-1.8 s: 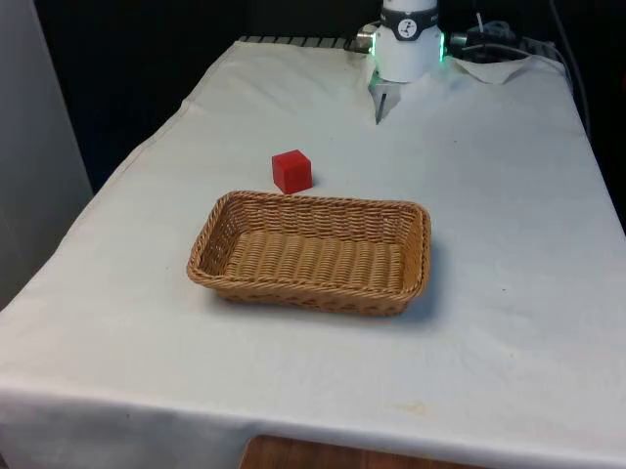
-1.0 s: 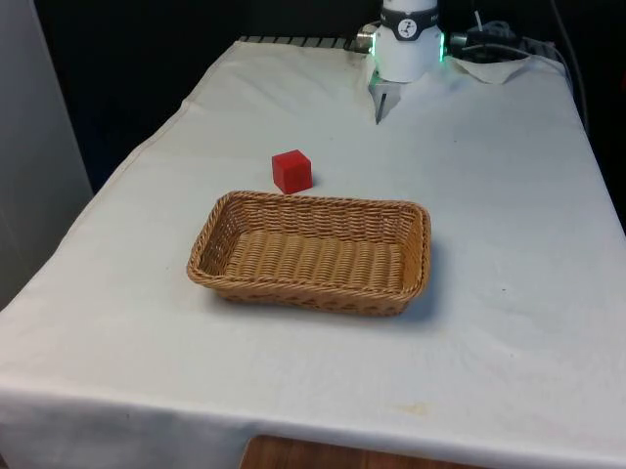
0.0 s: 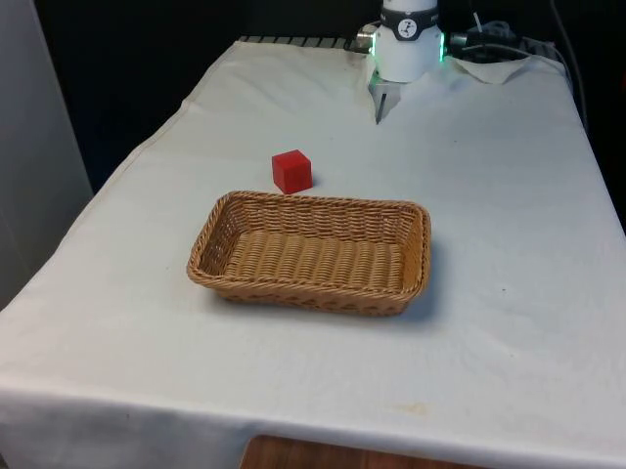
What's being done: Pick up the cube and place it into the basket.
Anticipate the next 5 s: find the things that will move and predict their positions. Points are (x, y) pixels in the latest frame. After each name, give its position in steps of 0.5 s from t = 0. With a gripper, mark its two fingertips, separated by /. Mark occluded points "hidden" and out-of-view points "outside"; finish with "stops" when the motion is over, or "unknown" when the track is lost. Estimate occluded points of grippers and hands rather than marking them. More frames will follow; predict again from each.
black robot gripper: outside (353, 5)/(422, 7) (354, 16)/(419, 21) (345, 24)/(406, 36) (342, 37)/(398, 52) (339, 50)/(389, 67) (336, 61)/(382, 80) (335, 71)/(377, 91) (328, 86)/(367, 107) (316, 101)/(350, 123) (296, 116)/(326, 139)

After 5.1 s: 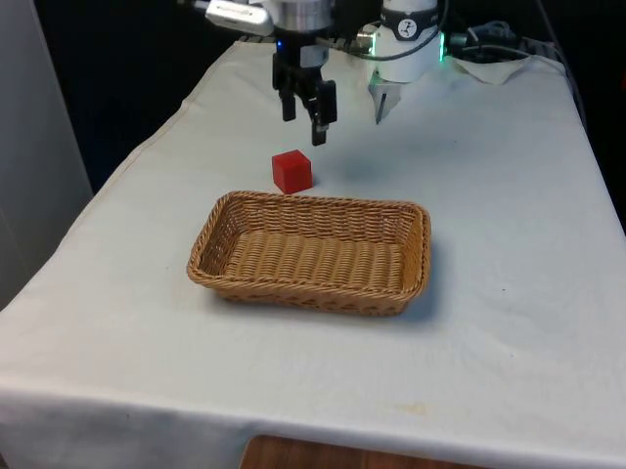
red cube: (291, 172) (291, 172) (291, 172) (291, 172) (291, 172) (291, 172) (291, 172) (291, 171) (289, 159) (289, 137) (287, 114)
black robot gripper: (290, 119)/(319, 143) (268, 128)/(293, 153) (268, 131)/(293, 156) (273, 138)/(298, 164) (279, 145)/(302, 171) (281, 150)/(304, 177) (281, 155)/(303, 182) (282, 161)/(299, 184) (282, 151)/(296, 171) (281, 128)/(295, 148) (279, 105)/(294, 125)

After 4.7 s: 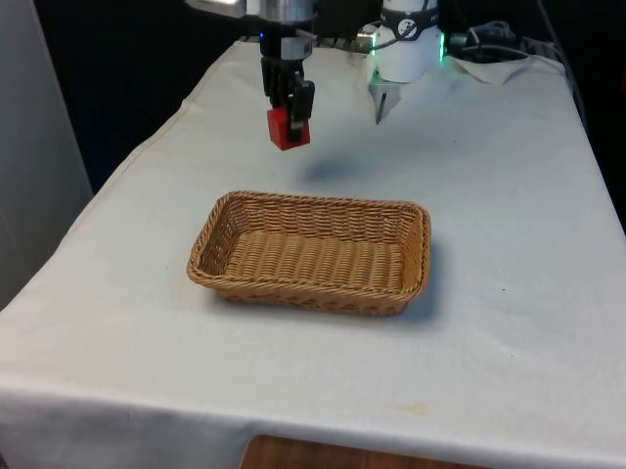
red cube: (289, 127) (286, 105) (283, 83) (280, 61) (278, 57) (279, 63) (280, 70) (276, 79) (271, 90) (264, 100) (262, 104)
black robot gripper: (281, 118)/(295, 139) (277, 97)/(293, 117) (274, 75)/(291, 94) (271, 54)/(289, 72) (266, 51)/(289, 68) (267, 58)/(291, 75) (266, 66)/(293, 83) (260, 76)/(291, 93) (253, 89)/(288, 103) (245, 100)/(283, 112) (243, 104)/(281, 117)

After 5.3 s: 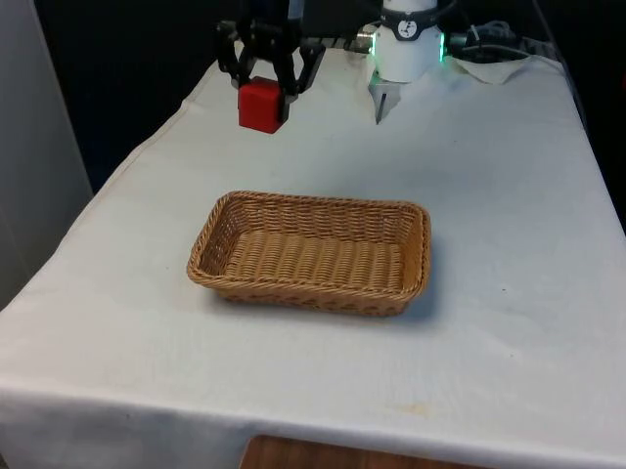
red cube: (263, 105) (282, 117) (295, 132) (305, 158) (311, 176) (318, 184) (321, 197) (324, 214) (326, 230) (330, 247) (331, 251)
black robot gripper: (243, 106)/(283, 118) (261, 119)/(302, 131) (273, 135)/(315, 146) (282, 162)/(326, 172) (287, 181)/(332, 190) (293, 191)/(340, 198) (298, 203)/(344, 211) (301, 219)/(346, 227) (304, 234)/(348, 242) (307, 251)/(351, 259) (302, 253)/(359, 262)

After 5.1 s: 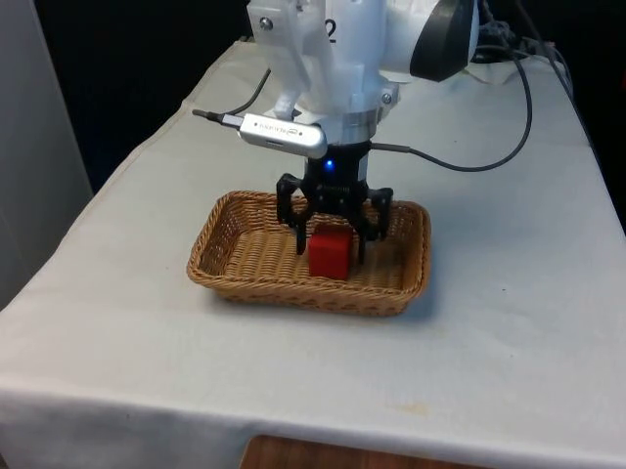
black robot gripper: (300, 253)/(361, 262) (295, 249)/(366, 261) (292, 227)/(366, 236) (290, 200)/(366, 210) (290, 171)/(368, 179) (291, 141)/(372, 147) (291, 109)/(376, 112) (292, 91)/(378, 93) (297, 83)/(380, 83) (303, 81)/(384, 80) (308, 79)/(387, 77)

